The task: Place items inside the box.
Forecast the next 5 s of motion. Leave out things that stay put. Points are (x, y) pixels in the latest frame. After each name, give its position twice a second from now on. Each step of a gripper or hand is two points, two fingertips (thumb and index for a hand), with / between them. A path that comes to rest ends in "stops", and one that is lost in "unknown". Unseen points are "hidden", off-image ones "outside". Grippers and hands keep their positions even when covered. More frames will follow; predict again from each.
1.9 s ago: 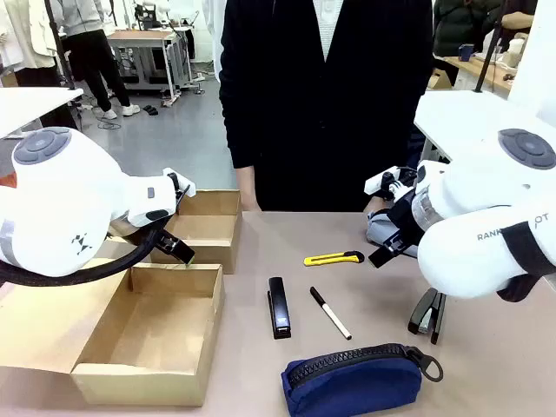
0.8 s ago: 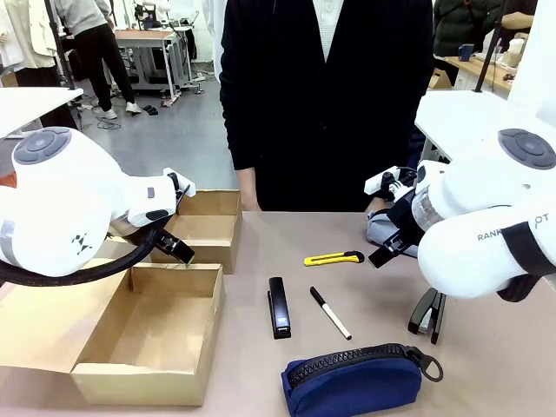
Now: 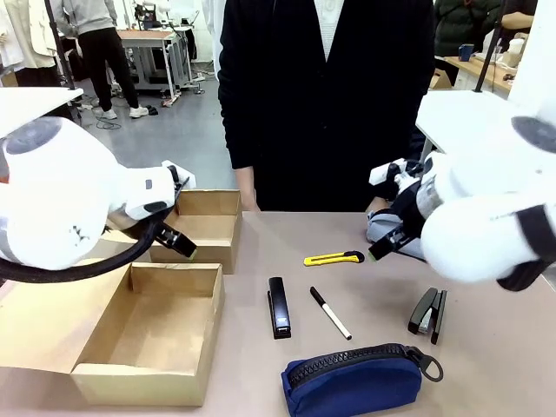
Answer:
dark grey stapler: (428, 315) (428, 315) (428, 315) (428, 315) (428, 315) (428, 315) (427, 312) (394, 261) (310, 172) (234, 183) (192, 214)
hand on the left: (259, 215)/(252, 228) (258, 215)/(251, 227) (258, 214)/(251, 227) (257, 214)/(249, 226) (257, 213)/(249, 225) (257, 213)/(249, 225) (253, 210)/(246, 221) (267, 199)/(260, 212) (302, 162)/(296, 185) (240, 183)/(224, 199) (203, 217)/(190, 225)
hand on the right: (366, 215)/(373, 228) (368, 215)/(374, 228) (368, 214)/(374, 227) (369, 214)/(376, 228) (379, 218)/(384, 236) (388, 222)/(392, 243) (399, 276)/(411, 298) (382, 258)/(391, 279) (317, 159)/(319, 178) (318, 171)/(318, 184) (344, 206)/(347, 217)
robot's left gripper: (192, 257)/(164, 239) (135, 209)/(111, 209) outside outside outside stops
robot's right gripper: (401, 240)/(371, 258) (468, 203)/(435, 197) outside outside outside outside outside outside outside (449, 325)/(480, 353) (435, 364)/(472, 400)

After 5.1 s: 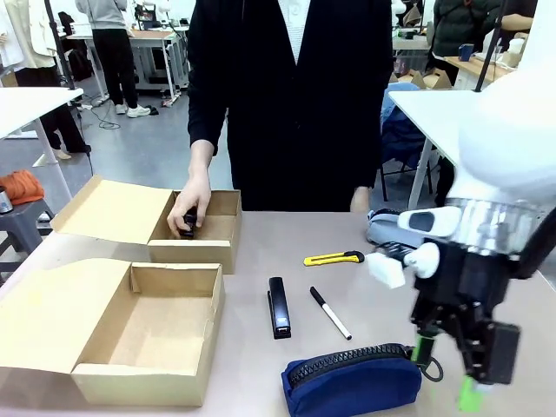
navy blue pencil case: (356, 382) (356, 382) (357, 383) (357, 384) (364, 388) (373, 394) (383, 384) (379, 351) (375, 317) (417, 257) (453, 231)
yellow utility knife: (334, 258) (334, 258) (334, 258) (334, 258) (334, 258) (334, 258) (334, 258) hidden hidden (329, 249) (304, 226)
hand on the left: (199, 225)/(188, 231) (202, 223)/(175, 233) (212, 219)/(190, 230) (224, 215)/(213, 227) (225, 214)/(217, 226) (224, 214)/(217, 226) (238, 218)/(233, 230) (275, 232)/(275, 243) (313, 246)/(318, 256) (330, 246)/(340, 255) (315, 230)/(320, 240)
hand on the right: (352, 215)/(357, 228) (343, 214)/(348, 228) outside outside outside outside outside outside (367, 214)/(374, 226) stops
robot's right gripper: (427, 367)/(467, 407) (354, 322)/(379, 369) (348, 366)/(371, 411) (352, 382)/(363, 408) (361, 395)/(364, 400) (370, 398)/(372, 402) (397, 399)/(398, 402) (431, 322)/(430, 322) (365, 308)/(362, 307) (404, 253)/(402, 252) (495, 234)/(492, 232)

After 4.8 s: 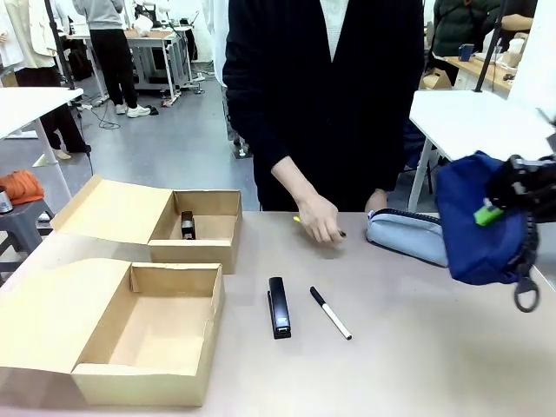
navy blue pencil case: (486, 222) (404, 244) (321, 267) (253, 284) (221, 286) (181, 301) (173, 318) (177, 325) (182, 327) stops
yellow utility knife: (320, 227) (280, 225) (241, 224) (210, 224) (211, 227) hidden hidden hidden hidden hidden hidden
hand on the left: (331, 230)/(340, 242) (290, 229)/(292, 237) (250, 228)/(244, 232) (217, 226)/(205, 229) (230, 204)/(220, 212) (248, 174)/(243, 185) outside outside outside outside outside
hand on the right: (366, 213)/(373, 225) outside outside outside outside outside (338, 214)/(345, 227) (338, 214)/(345, 227) (341, 215)/(348, 228) stops
robot's right gripper: (476, 224)/(473, 222) (467, 247)/(464, 245) (302, 286)/(298, 285) (254, 286)/(251, 285) (217, 280)/(214, 278) (190, 292)/(186, 290) (180, 307)/(176, 306) (182, 322)/(179, 321) (205, 325)/(163, 313) (205, 325)/(163, 314) (222, 316)/(168, 310)

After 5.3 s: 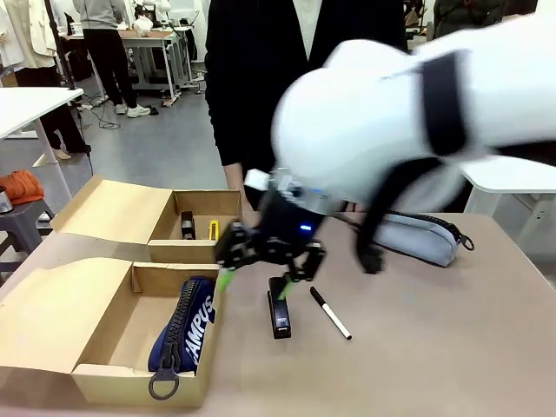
light blue pencil case: (414, 237) (414, 237) (389, 225) (346, 205) (306, 180) (212, 187) (214, 199) (216, 211) (218, 223) stops
hand on the left: (248, 212)/(240, 223) (257, 212)/(249, 223) (273, 202)/(266, 214) (297, 184)/(294, 198) (295, 163)/(300, 174) (212, 159)/(193, 166) (231, 165)/(216, 173) (250, 171)/(240, 181) (268, 176)/(263, 189) (236, 205)/(229, 217) (220, 213)/(213, 225)
hand on the right: (347, 215)/(354, 227) (420, 231)/(439, 233) outside outside (306, 172)/(317, 175) (335, 183)/(334, 194) (342, 193)/(343, 204) (349, 204)/(352, 215) (355, 214)/(361, 226) (342, 214)/(348, 227) (337, 214)/(344, 227)
robot's right gripper: (276, 297)/(223, 287) (283, 306)/(231, 298) (305, 283)/(256, 274) (226, 300)/(179, 296) (300, 259)/(266, 244) (435, 172)/(429, 126) outside outside outside stops

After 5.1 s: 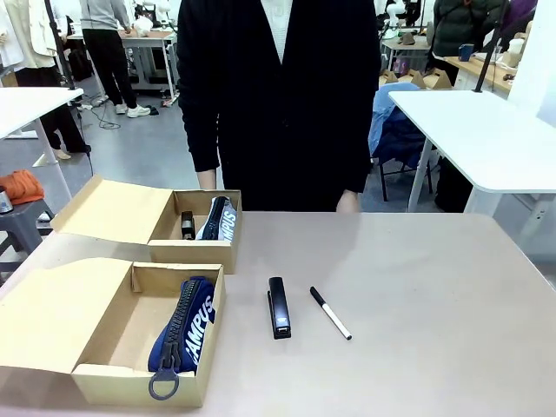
white pen with black cap: (331, 313) (331, 313) (331, 313) (331, 313) (331, 313) (325, 297) (310, 257) (236, 216) (182, 217) (175, 233) (175, 237)
hand on the left: (217, 214)/(210, 226) (232, 212)/(225, 224) (249, 210)/(243, 222) (287, 219)/(284, 233) (336, 259)/(336, 278) (341, 281)/(339, 301) (323, 246)/(323, 262) (247, 209)/(245, 222) (193, 207)/(187, 220) (188, 214)/(180, 227) (218, 193)/(213, 203)
hand on the right: (337, 214)/(343, 227) (341, 214)/(347, 227) (347, 214)/(353, 227) (355, 214)/(362, 227) (365, 214)/(372, 226) (368, 213)/(374, 225) (368, 214)/(374, 226) (365, 215)/(372, 227) (362, 215)/(369, 227) outside outside
robot's right gripper: outside (532, 291)/(478, 257) (526, 294)/(467, 267) (470, 286)/(413, 288) (515, 280)/(452, 272) outside outside outside/(494, 274) (356, 258)/(301, 242) (339, 267)/(285, 256) (319, 307)/(269, 308)

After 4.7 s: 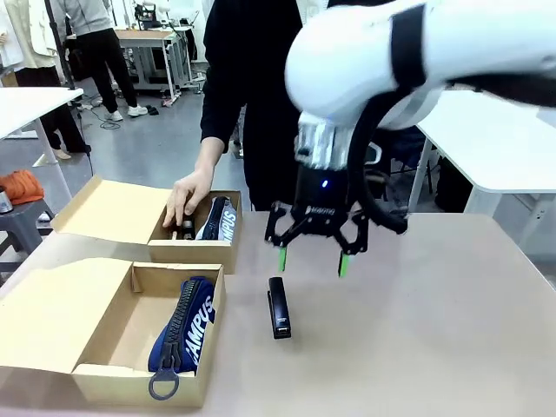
glossy black stapler: (279, 308) (279, 308) (279, 308) (279, 308) (279, 308) (278, 309) (277, 310) (281, 322) (275, 332) (294, 335) (366, 344)
cardboard box with hinged lid: (161, 224) (161, 224) (161, 224) (161, 224) (161, 224) (161, 224) (161, 224) (161, 224) (161, 224) (169, 223) (191, 220)
hand on the left: (188, 213)/(179, 225) (238, 180)/(236, 189) (259, 204)/(252, 217) (223, 214)/(216, 226) (230, 215)/(222, 227) (241, 212)/(233, 224) (252, 210)/(244, 221) (248, 204)/(240, 215) (196, 181)/(189, 197) (160, 160)/(156, 179) (175, 153)/(174, 167)
hand on the right: outside outside outside outside outside outside outside (301, 195)/(305, 209) (190, 196)/(187, 220) (139, 204)/(125, 235) (178, 178)/(153, 212)
robot's right gripper: (339, 275)/(284, 267) (308, 322)/(261, 325) (306, 326)/(263, 332) (302, 322)/(259, 326) (289, 329)/(277, 330) (293, 326)/(276, 328) (294, 325)/(277, 325) (286, 347)/(261, 343) (294, 355)/(270, 351) (281, 343)/(257, 340) (385, 365)/(361, 362)

